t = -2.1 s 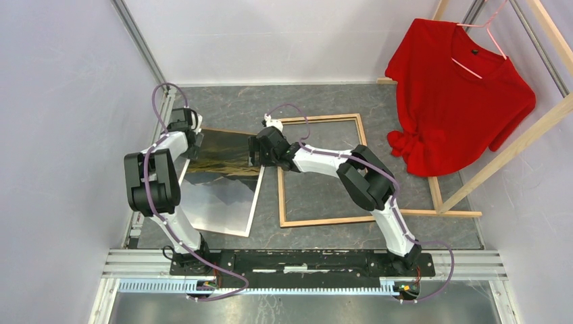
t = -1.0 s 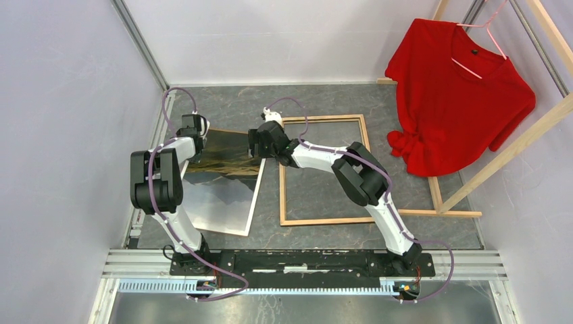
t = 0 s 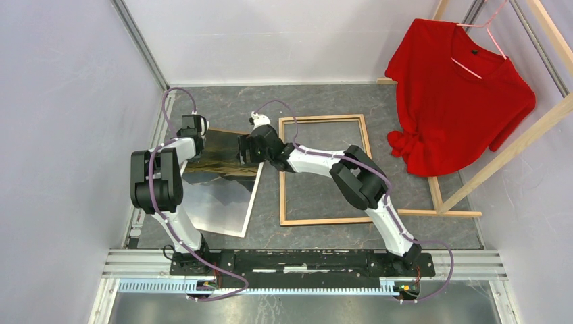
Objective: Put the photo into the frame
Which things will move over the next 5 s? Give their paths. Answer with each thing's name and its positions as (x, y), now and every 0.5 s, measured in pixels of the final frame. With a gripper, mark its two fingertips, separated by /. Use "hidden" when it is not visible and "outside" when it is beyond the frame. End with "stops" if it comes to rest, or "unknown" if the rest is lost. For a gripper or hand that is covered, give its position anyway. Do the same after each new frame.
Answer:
robot's left gripper: (177, 156)/(189, 159) (177, 155)/(189, 159) (179, 155)/(191, 159) (179, 155)/(191, 159) (178, 155)/(190, 159) (172, 153)/(191, 159) (166, 158)/(187, 164) (156, 157)/(176, 161) (162, 158)/(181, 162) (162, 158)/(180, 162) (155, 163)/(176, 167)
robot's right gripper: (239, 156)/(257, 151) (251, 150)/(270, 147) (254, 146)/(271, 145) (255, 149)/(268, 148) (265, 149)/(266, 149) (265, 149)/(265, 149) (260, 145)/(268, 145) (259, 150)/(266, 151) (262, 150)/(265, 150) (264, 148)/(264, 148) (272, 135)/(272, 135)

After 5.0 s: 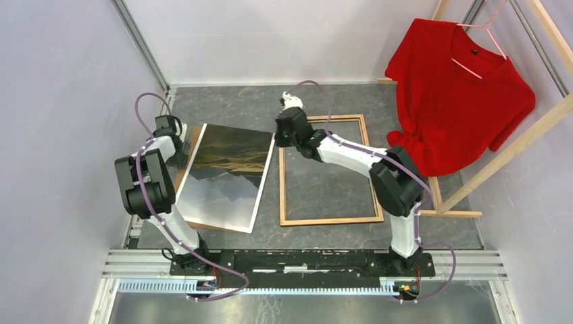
landscape photo with white back: (227, 177) (230, 178) (229, 178) (229, 178) (229, 178) (229, 177) (228, 177) (227, 177) (226, 176) (267, 158) (371, 116)
robot's left gripper: (157, 163)/(177, 167) (172, 157)/(192, 164) (172, 161)/(191, 167) (172, 161)/(191, 167) (172, 161)/(191, 167) (172, 161)/(190, 167) (172, 161)/(190, 167) (172, 161)/(190, 167) (172, 161)/(190, 167) (146, 146)/(172, 151) (164, 160)/(189, 167)
robot's right gripper: (277, 136)/(277, 136) (290, 153)/(298, 152) (259, 158)/(274, 159) (261, 155)/(278, 157) (262, 146)/(278, 149) (263, 145)/(272, 148) (265, 151)/(268, 152) (262, 146)/(262, 146) (259, 147)/(259, 147) (280, 109)/(280, 109) (388, 70)/(388, 70)

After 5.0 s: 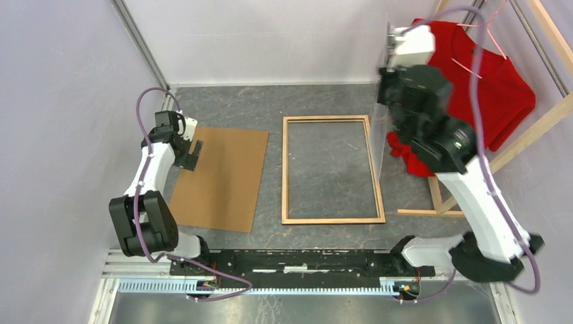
landscape photo with white back: (381, 112) (345, 165) (354, 186) (341, 177) (335, 172) stops
robot's right gripper: (382, 70)/(382, 70) (327, 147)/(327, 147) (319, 150)/(319, 150) (315, 136)/(315, 136) (316, 132)/(316, 132) (318, 131)/(318, 131) (315, 133)/(315, 133) (321, 137)/(321, 137) (316, 135)/(316, 135) stops

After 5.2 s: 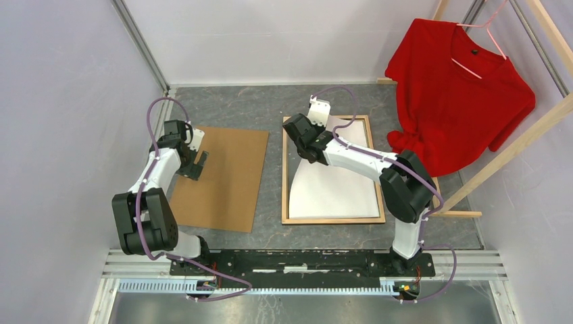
brown backing board: (220, 177) (220, 177) (220, 177) (220, 177) (220, 177) (221, 177) (225, 176) (229, 174) (246, 177) (253, 179) (254, 179)
robot's left gripper: (169, 169)/(192, 178) (169, 169)/(192, 178) (168, 169)/(192, 178) (157, 170)/(181, 177) (145, 175)/(168, 179) (151, 176)/(171, 180) (162, 173)/(182, 179) (170, 171)/(187, 179) (190, 167)/(204, 179) (199, 166)/(212, 178) (199, 167)/(212, 178)
robot's right gripper: (313, 134)/(313, 134) (297, 134)/(321, 137) (288, 136)/(312, 137) (274, 174)/(296, 169) (248, 181)/(271, 175) (248, 181)/(270, 180) (243, 175)/(264, 178) (248, 170)/(267, 176) (268, 164)/(284, 172) (280, 168)/(294, 178) (281, 171)/(294, 179)

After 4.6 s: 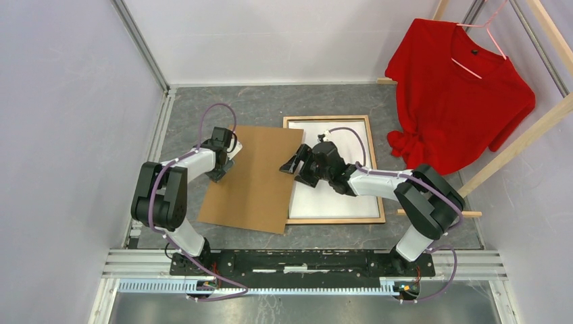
brown backing board: (254, 179) (254, 179) (255, 179) (256, 180) (256, 177) (257, 173) (257, 168) (249, 158) (237, 148) (227, 147) (222, 150)
robot's left gripper: (199, 167)/(212, 178) (199, 167)/(212, 178) (200, 167)/(212, 178) (200, 168)/(212, 178) (201, 168)/(212, 179) (202, 168)/(213, 179) (208, 170)/(225, 184) (207, 142)/(225, 167) (213, 174)/(221, 202) (219, 166)/(223, 178) (219, 165)/(219, 165)
robot's right gripper: (280, 169)/(294, 178) (281, 172)/(294, 180) (282, 172)/(295, 180) (283, 175)/(297, 181) (283, 175)/(296, 181) (279, 166)/(289, 173) (280, 167)/(281, 168) (270, 142)/(270, 142) (264, 133)/(264, 133) (251, 142)/(251, 142) (268, 126)/(279, 134)

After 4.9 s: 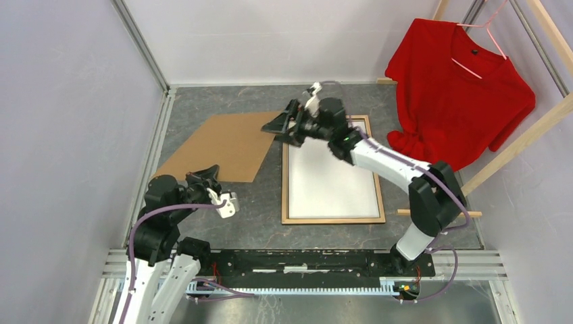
landscape photo with white back: (330, 169) (330, 169) (330, 169) (330, 169) (330, 169) (330, 169) (330, 169) (330, 169) (330, 169) (327, 167) (297, 166)
brown backing board: (221, 148) (227, 159) (229, 167) (228, 167) (229, 144) (283, 107) (340, 95) (362, 99) (367, 100) (368, 100) (345, 111)
wooden picture frame: (330, 169) (330, 169) (330, 169) (330, 169) (330, 169) (330, 169) (330, 169) (330, 169) (330, 169) (327, 167) (297, 166)
robot's left gripper: (219, 166)/(219, 166) (217, 166)/(217, 166) (220, 172)/(220, 172) (220, 173)/(220, 173) (206, 114)/(223, 144) (198, 100)/(223, 124) (235, 136)/(253, 152) (274, 155)/(289, 164) (276, 157)/(287, 162) (279, 156)/(284, 158) (247, 157)/(251, 158)
robot's right gripper: (263, 128)/(275, 137) (303, 154)/(309, 127) (278, 187)/(274, 161) (265, 173)/(265, 164) (263, 149)/(263, 149) (310, 102)/(310, 102) (368, 98)/(368, 98) (389, 100)/(389, 100) (394, 103)/(394, 103) (395, 103)/(395, 103) (380, 108)/(380, 108)

